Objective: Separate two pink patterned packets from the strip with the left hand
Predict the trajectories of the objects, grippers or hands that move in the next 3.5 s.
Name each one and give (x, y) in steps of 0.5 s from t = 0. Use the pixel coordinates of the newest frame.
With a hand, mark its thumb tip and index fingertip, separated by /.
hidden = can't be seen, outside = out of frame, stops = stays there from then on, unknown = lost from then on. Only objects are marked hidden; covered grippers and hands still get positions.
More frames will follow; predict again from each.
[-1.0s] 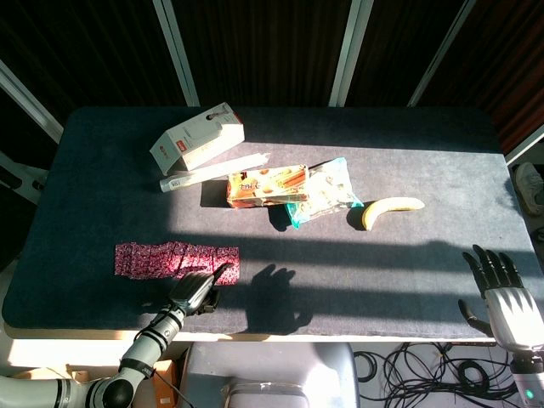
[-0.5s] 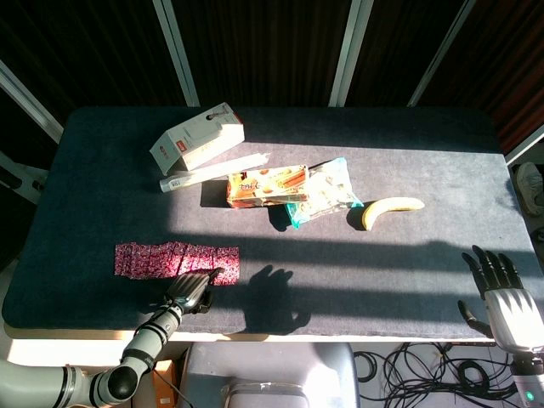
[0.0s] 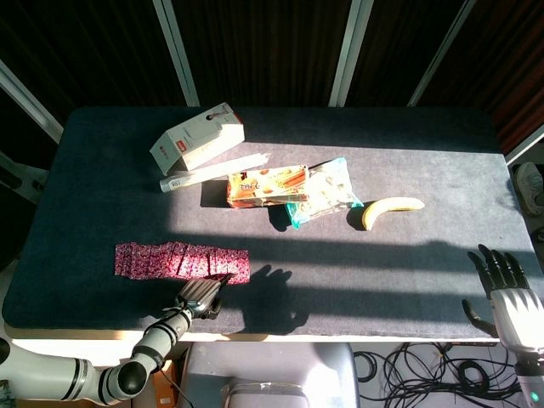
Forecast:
pink patterned packet: (238, 267) (254, 287) (257, 300) stops
pink patterned packet: (224, 267) (225, 269) (225, 269) (225, 269) (232, 269) (252, 267) (258, 267) (258, 267)
left robot hand: (220, 300)/(233, 275) (234, 320)/(250, 297) (219, 299)/(237, 280) (208, 293)/(224, 274) (216, 293)/(231, 274) (239, 290)/(250, 271) (241, 284)/(255, 261) (232, 282)/(249, 249)
right robot hand: (465, 300)/(468, 252) (472, 298)/(478, 250) (473, 298)/(480, 250) (471, 298)/(477, 250) (472, 298)/(478, 249) (475, 298)/(483, 249) stops

